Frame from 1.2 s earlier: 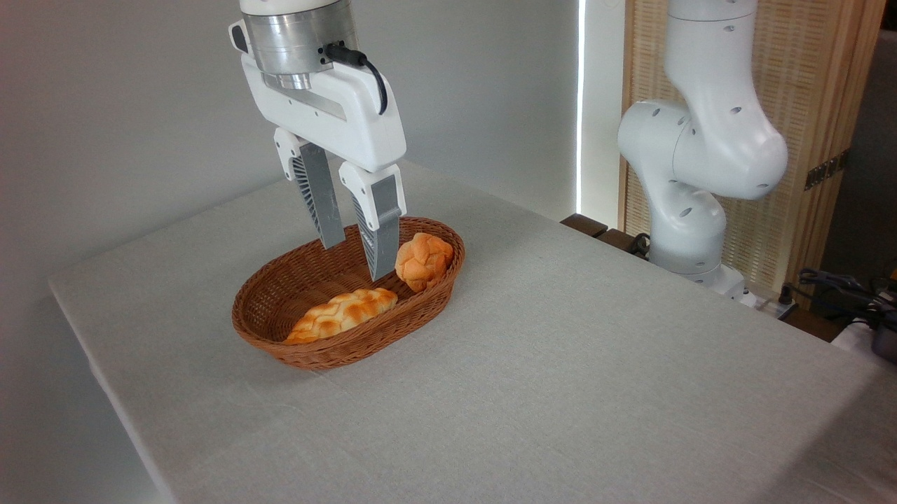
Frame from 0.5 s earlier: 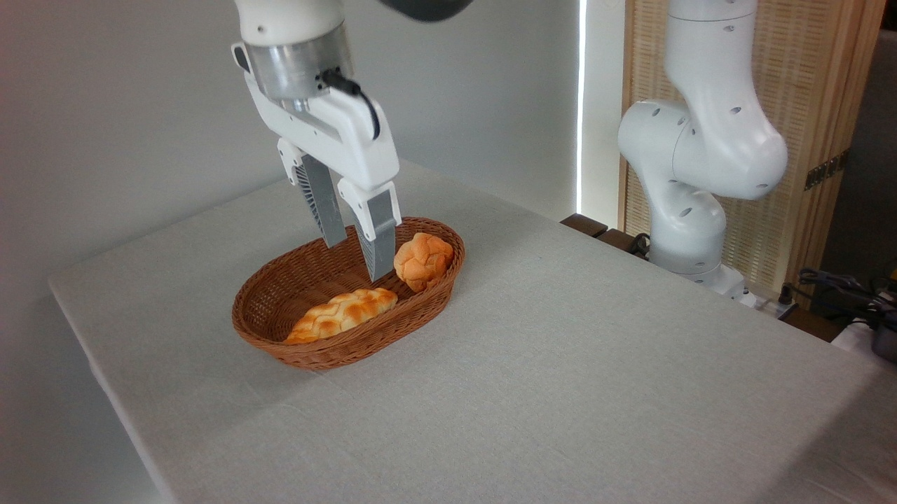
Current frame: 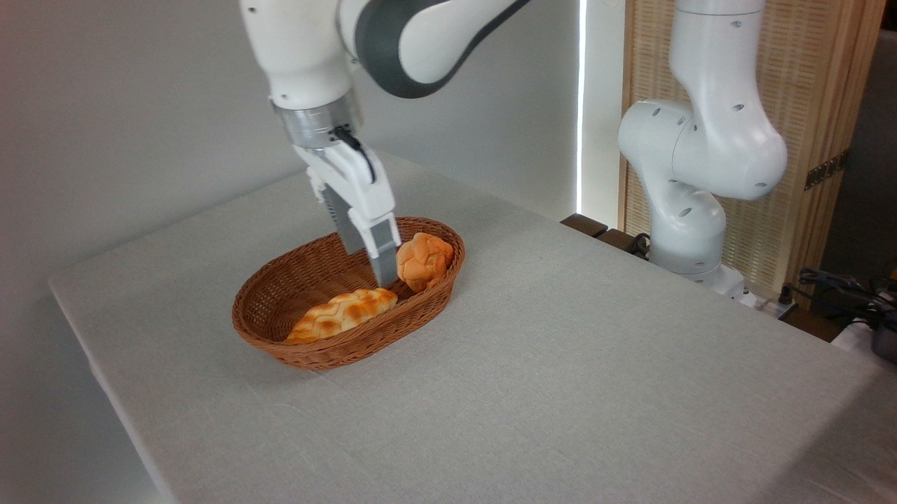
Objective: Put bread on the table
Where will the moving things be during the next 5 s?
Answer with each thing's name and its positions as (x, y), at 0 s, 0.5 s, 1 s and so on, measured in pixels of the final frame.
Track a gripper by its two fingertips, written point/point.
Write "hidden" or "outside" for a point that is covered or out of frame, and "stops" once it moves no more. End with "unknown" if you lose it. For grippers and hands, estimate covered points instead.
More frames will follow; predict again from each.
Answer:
round orange bread roll: (425, 262) (424, 262) (423, 263) (414, 264) (377, 269) (322, 417) (307, 448) (299, 461) (303, 448) stops
robot gripper: (390, 284)/(355, 252) (402, 279)/(373, 253) (415, 273)/(391, 253) (417, 269)/(397, 253) (377, 272)/(357, 253) (317, 421)/(315, 395) (306, 428)/(300, 404) (303, 411)/(287, 385) (310, 361)/(274, 327) (343, 321)/(300, 285) (382, 284)/(335, 249)

